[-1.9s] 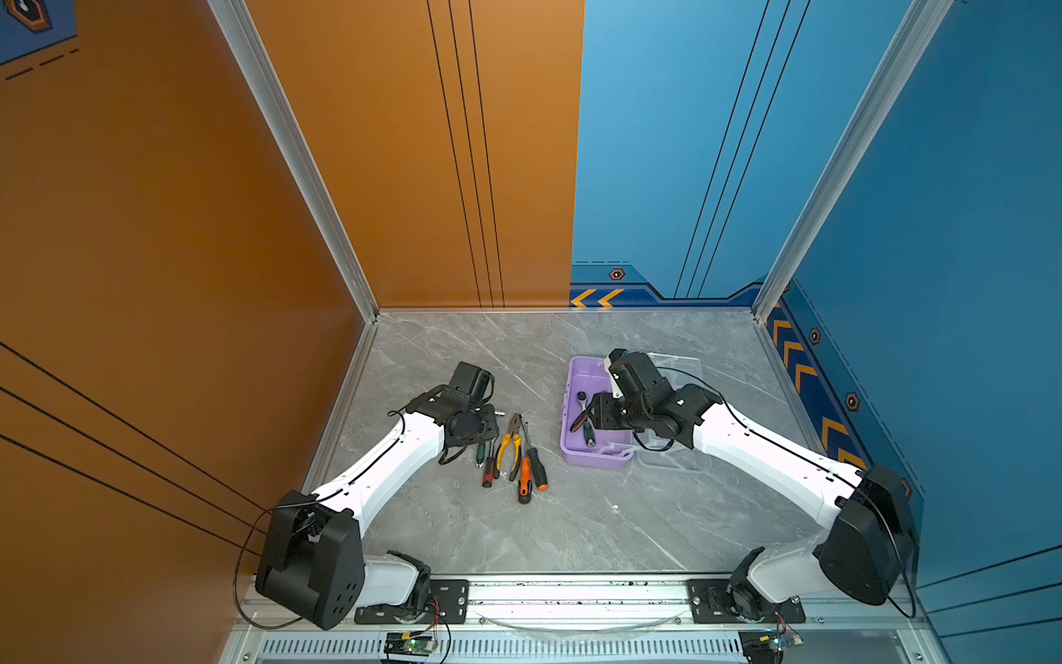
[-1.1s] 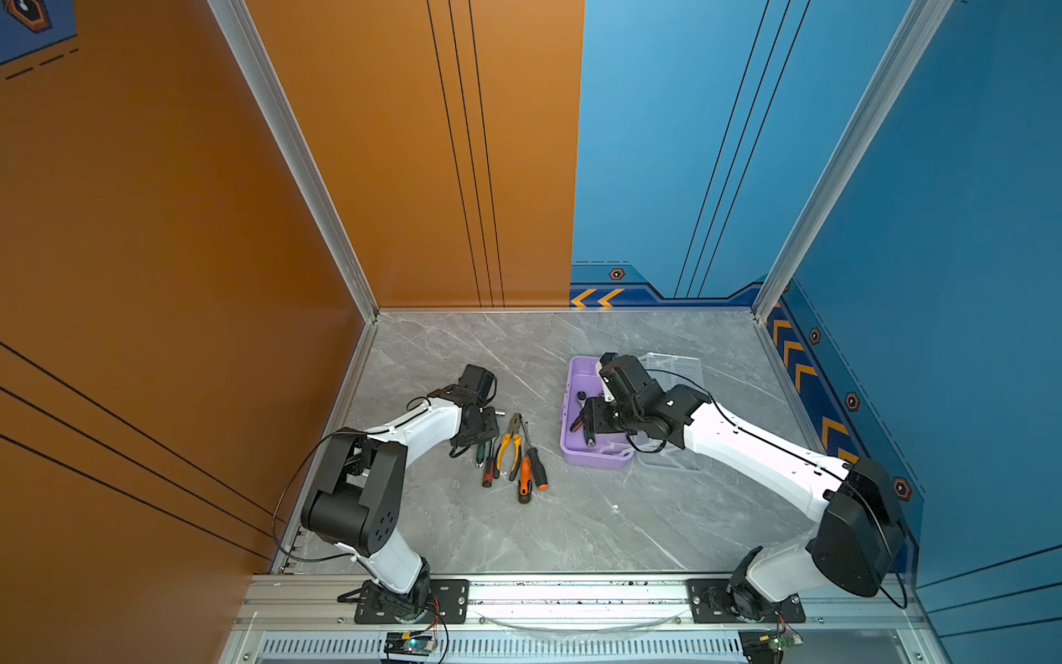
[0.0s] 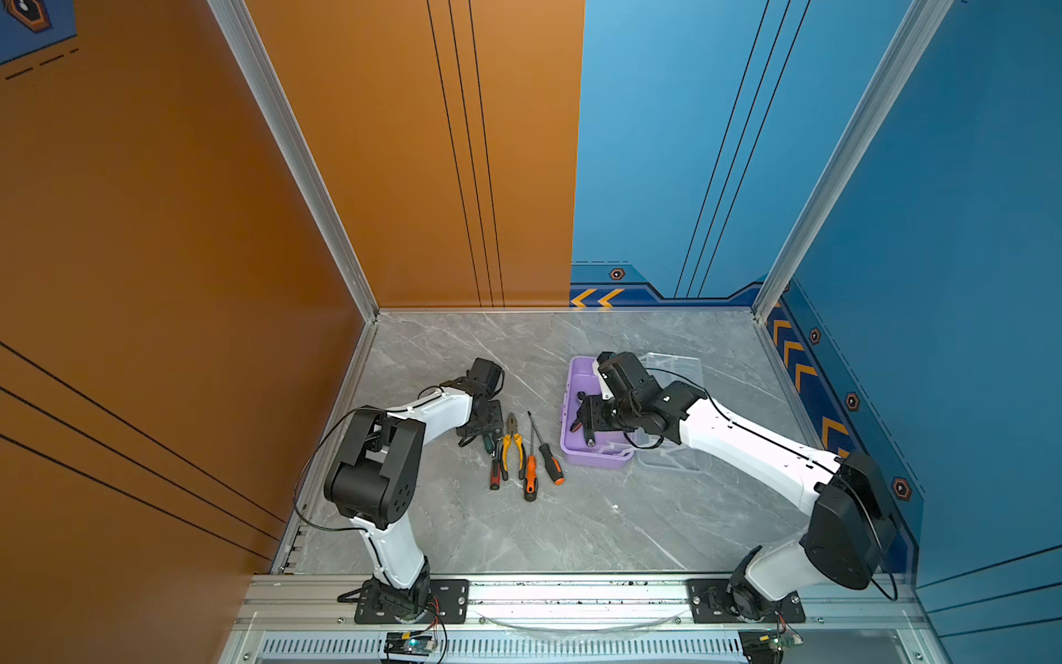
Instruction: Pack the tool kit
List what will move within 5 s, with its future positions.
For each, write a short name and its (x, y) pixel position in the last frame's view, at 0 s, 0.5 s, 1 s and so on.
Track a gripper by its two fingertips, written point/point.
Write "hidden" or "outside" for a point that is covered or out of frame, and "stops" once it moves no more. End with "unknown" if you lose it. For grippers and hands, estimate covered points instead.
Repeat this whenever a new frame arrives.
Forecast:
small wrench: (488, 437) (491, 433) (559, 424) (587, 421) stops
robot's left gripper: (484, 427)/(487, 426) (487, 424)/(490, 423) (558, 392)/(561, 392) (588, 408)/(590, 408) (586, 407)/(597, 407) (549, 397)/(561, 396) (502, 413)/(516, 411) (499, 435)/(515, 433) (490, 448)/(503, 446) stops
robot's right gripper: (578, 415)/(598, 415) (578, 415)/(597, 414) (617, 390)/(636, 394) (624, 397)/(642, 401) (624, 397)/(644, 401) (619, 397)/(639, 401) (604, 393)/(625, 396) (594, 397)/(619, 398) stops

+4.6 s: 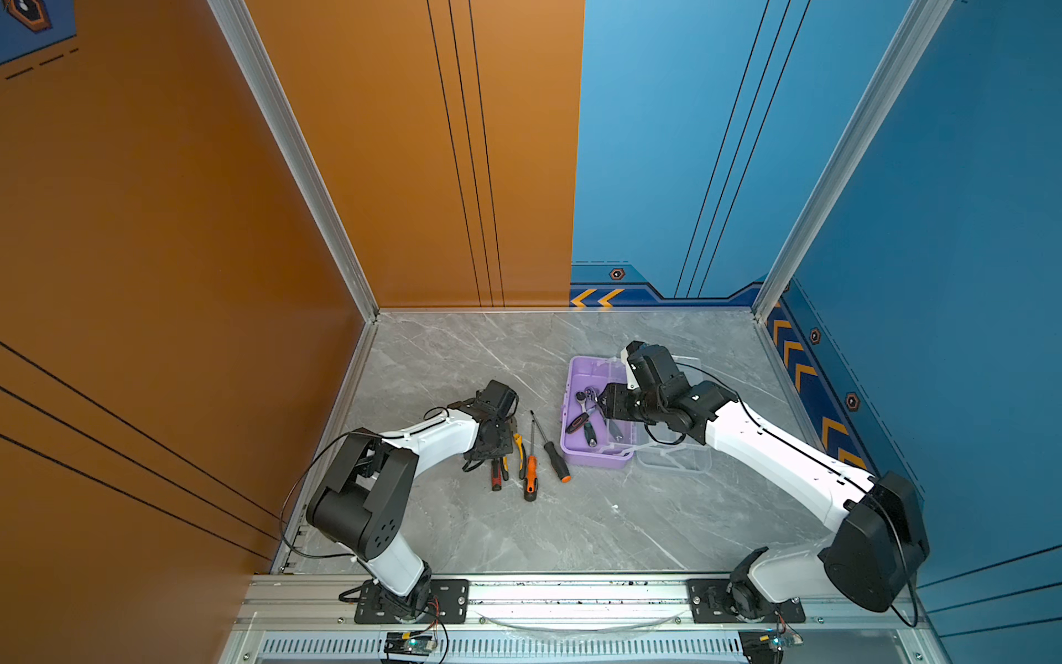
red and black screwdriver: (494, 460) (496, 455) (516, 425) (566, 414) (586, 419) hidden hidden hidden hidden hidden hidden
yellow-handled pliers: (513, 448) (513, 448) (513, 448) (513, 448) (513, 448) (513, 448) (513, 448) (513, 448) (513, 448) (513, 448) (552, 426)
robot's left gripper: (489, 450)/(497, 448) (494, 443)/(496, 443) (517, 411)/(520, 410) (591, 397)/(594, 397) (587, 407)/(595, 407) (577, 395)/(594, 394) (524, 412)/(562, 415) (492, 449)/(516, 447) (492, 452)/(505, 450) (503, 456)/(505, 455) (503, 445)/(508, 445)
robot's right gripper: (599, 400)/(620, 403) (597, 402)/(618, 404) (597, 400)/(618, 403) (615, 388)/(635, 393) (618, 392)/(639, 398) (609, 395)/(630, 399) (575, 409)/(598, 406) (552, 435)/(573, 430) (554, 433)/(575, 428) (556, 430)/(576, 427) (562, 427)/(583, 424)

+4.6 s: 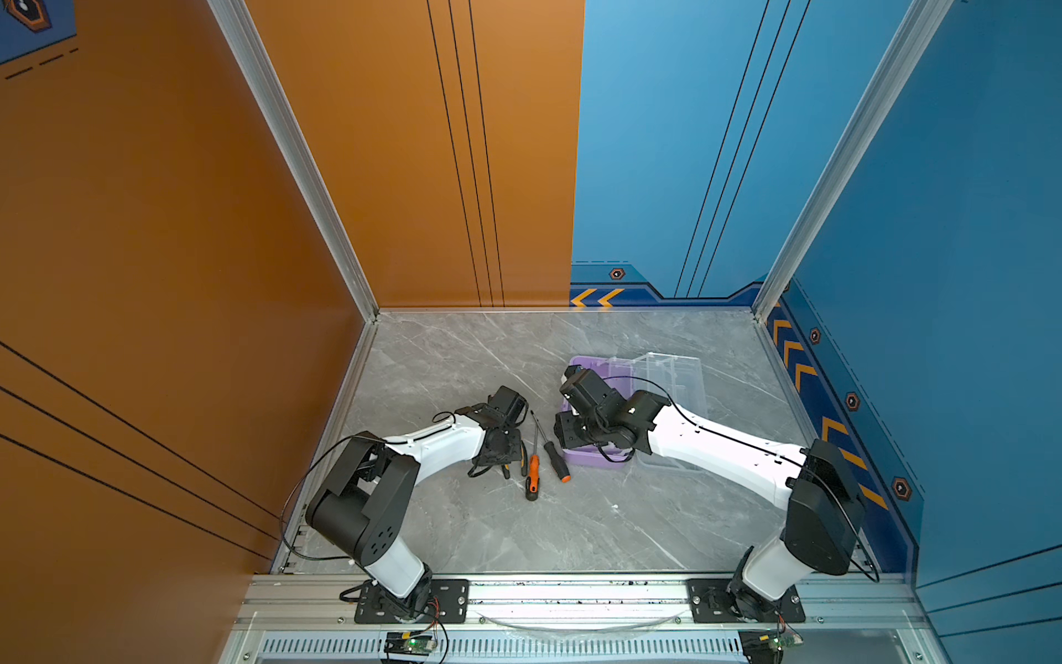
yellow-handled pliers: (513, 448) (559, 422) (604, 397) (632, 410) (636, 413) (636, 413) hidden (636, 413) (636, 413) hidden hidden
orange screwdriver: (533, 463) (532, 463) (531, 463) (531, 463) (531, 463) (531, 463) (531, 463) (531, 463) (530, 462) (526, 456) (555, 433)
robot's left gripper: (503, 455)/(506, 455) (508, 436)/(512, 435) (590, 399)/(595, 399) (621, 415)/(626, 415) (618, 414)/(628, 415) (590, 404)/(610, 407) (525, 445)/(550, 449) (515, 470)/(537, 474) (524, 469)/(537, 471) (525, 467)/(534, 468) (556, 418)/(565, 418)
robot's right gripper: (556, 430)/(576, 427) (566, 423)/(586, 421) (627, 389)/(647, 393) (643, 391)/(662, 397) (643, 391)/(663, 397) (626, 391)/(651, 397) (579, 431)/(608, 428) (571, 444)/(601, 438) (576, 442)/(605, 438) (583, 439)/(610, 437) (602, 413)/(629, 415)

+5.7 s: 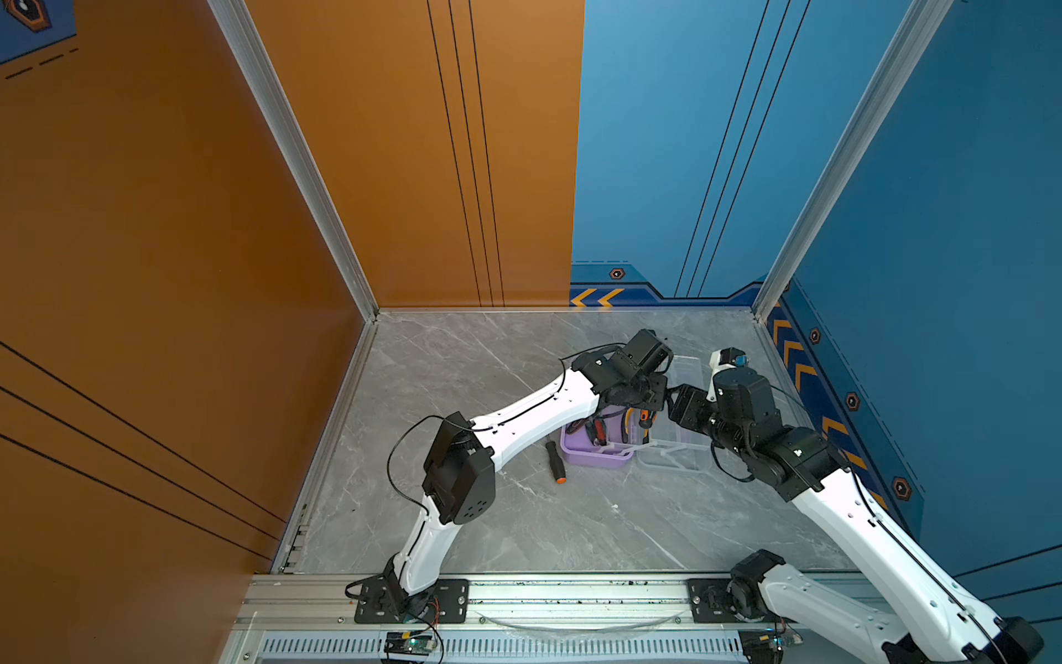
black screwdriver with orange cap: (553, 450) (553, 450) (553, 450) (553, 450) (553, 450) (553, 450) (553, 450) (553, 450) (553, 450) (551, 448) (549, 428)
robot's left gripper: (651, 395)/(660, 397) (666, 402)/(675, 403) (659, 401)/(667, 400) (660, 401)/(668, 400) (644, 386)/(660, 384) (591, 390)/(609, 391) (535, 432)/(558, 431) (536, 449)/(557, 448) (541, 451)/(559, 450) (550, 451)/(555, 451) (539, 436)/(546, 436)
robot's right gripper: (667, 393)/(692, 402) (672, 400)/(697, 410) (670, 402)/(695, 412) (669, 404)/(695, 415) (669, 403)/(696, 413) (636, 402)/(665, 405) (616, 413)/(646, 413) stops

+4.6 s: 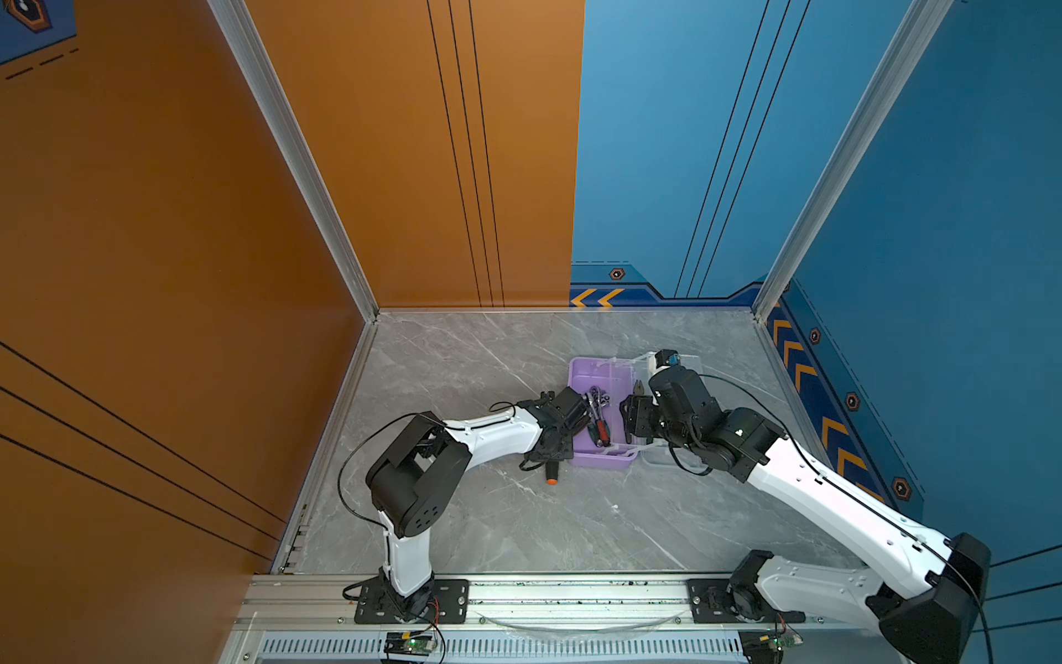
black screwdriver with orange cap: (551, 447) (549, 425) (652, 387) (681, 401) (691, 407) stops
robot's left gripper: (549, 451)/(555, 451) (548, 426)/(555, 425) (654, 385)/(661, 385) (695, 402)/(703, 401) (693, 406)/(700, 405) (689, 403)/(696, 402) (683, 399)/(699, 397) (646, 369)/(665, 367) (653, 380)/(669, 381) (665, 396)/(674, 396) (662, 398)/(670, 398)
robot's right gripper: (621, 406)/(650, 408) (617, 403)/(645, 405) (691, 378)/(716, 389) (701, 385)/(726, 397) (701, 390)/(726, 402) (697, 395)/(723, 408) (695, 396)/(722, 409) (692, 390)/(719, 403) stops

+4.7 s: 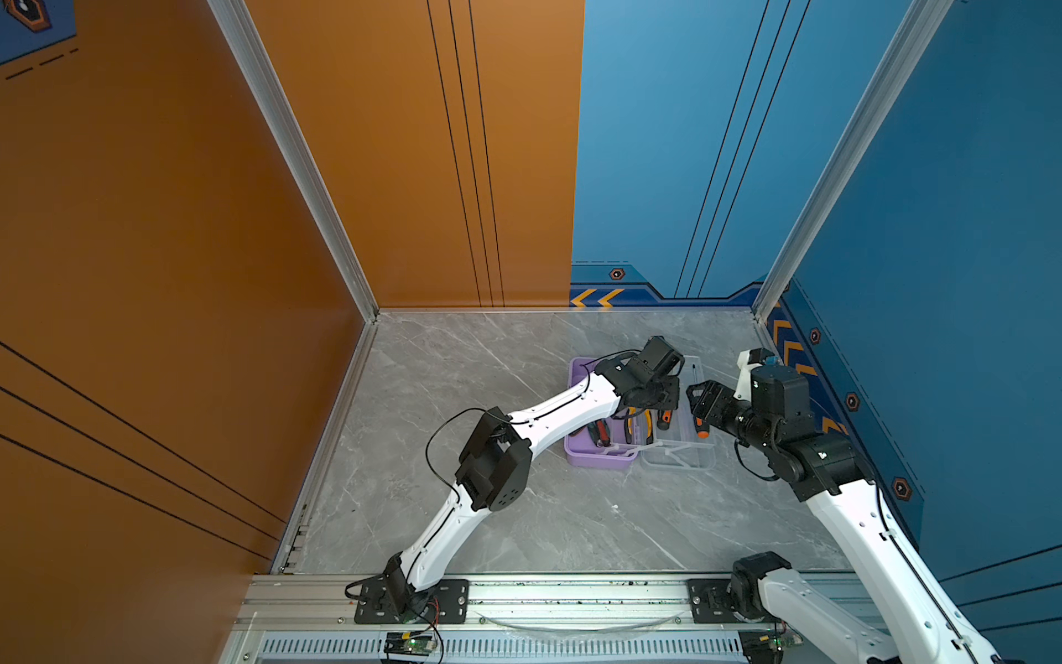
yellow-handled pliers: (639, 413) (639, 413) (639, 413) (639, 413) (639, 413) (638, 413) (634, 413) (631, 412) (629, 411) (625, 407) (619, 402)
orange screwdriver: (667, 397) (666, 398) (666, 399) (665, 400) (665, 400) (665, 400) (661, 398) (655, 398) (654, 396) (651, 391) (646, 387)
black screwdriver with orange cap: (699, 403) (699, 403) (699, 403) (699, 403) (699, 403) (698, 403) (692, 401) (689, 400) (687, 398) (681, 393) (670, 389)
robot's left gripper: (663, 396)/(672, 397) (661, 398)/(669, 398) (657, 396)/(674, 396) (579, 373)/(600, 373) (549, 380)/(569, 378) (567, 382)/(574, 381) (560, 385)/(563, 384) (558, 385)/(561, 385) (557, 385)/(560, 385) stops
robot's right gripper: (688, 390)/(714, 402) (689, 390)/(714, 402) (691, 389)/(716, 402) (717, 403)/(739, 419) (707, 459)/(729, 478) (704, 465)/(722, 483) (698, 449)/(713, 463) (700, 449)/(709, 456) (701, 445)/(704, 448) (692, 439)/(699, 443) (688, 437)/(690, 437)

